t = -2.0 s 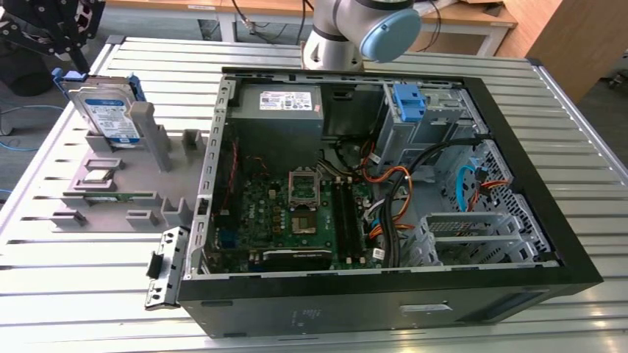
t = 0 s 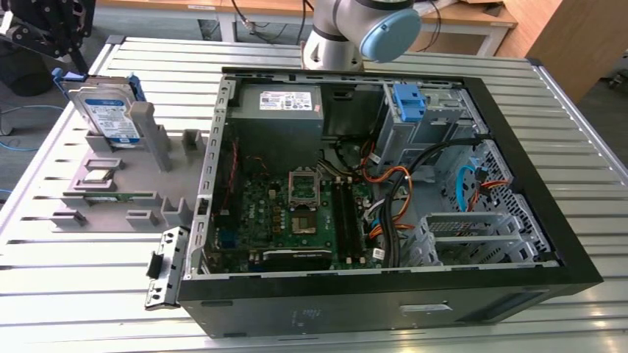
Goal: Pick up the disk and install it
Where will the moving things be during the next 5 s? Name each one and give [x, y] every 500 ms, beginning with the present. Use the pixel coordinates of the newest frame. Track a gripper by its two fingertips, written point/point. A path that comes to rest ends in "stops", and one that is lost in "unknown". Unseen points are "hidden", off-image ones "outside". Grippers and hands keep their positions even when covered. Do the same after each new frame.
gripper: [81, 79]/[81, 79] [83, 79]/[83, 79] [84, 80]/[84, 80] [87, 81]/[86, 82] [90, 82]/[90, 82] stops

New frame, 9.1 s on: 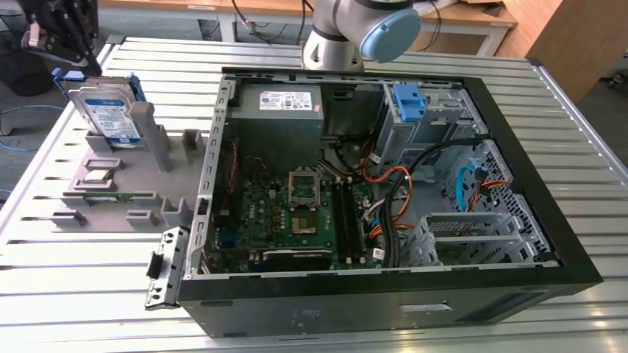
gripper: [95, 80]/[95, 81] [94, 81]/[94, 81] [94, 81]/[94, 81] [94, 81]/[94, 81] [96, 78]/[91, 85] [99, 72]/[88, 89] [100, 71]/[86, 90] [99, 71]/[87, 91] [100, 74]/[90, 94] stops

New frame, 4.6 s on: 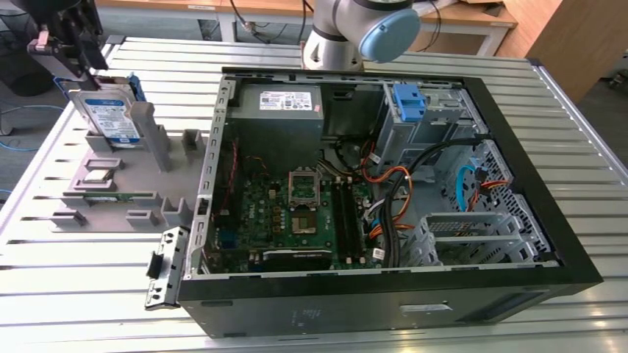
gripper: [101, 75]/[92, 95] [101, 76]/[93, 95] [100, 78]/[93, 98] [102, 82]/[95, 101] [104, 85]/[97, 105] stops

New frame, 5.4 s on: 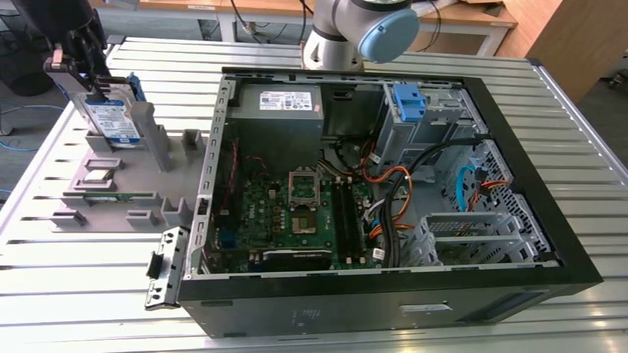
gripper: [107, 88]/[100, 107] [106, 88]/[100, 107] [106, 88]/[100, 107] [106, 92]/[102, 104] [106, 92]/[102, 104] [106, 92]/[102, 104] [106, 92]/[102, 104] [104, 89]/[100, 101] [101, 84]/[97, 96] [98, 77]/[93, 89] [96, 74]/[92, 86]

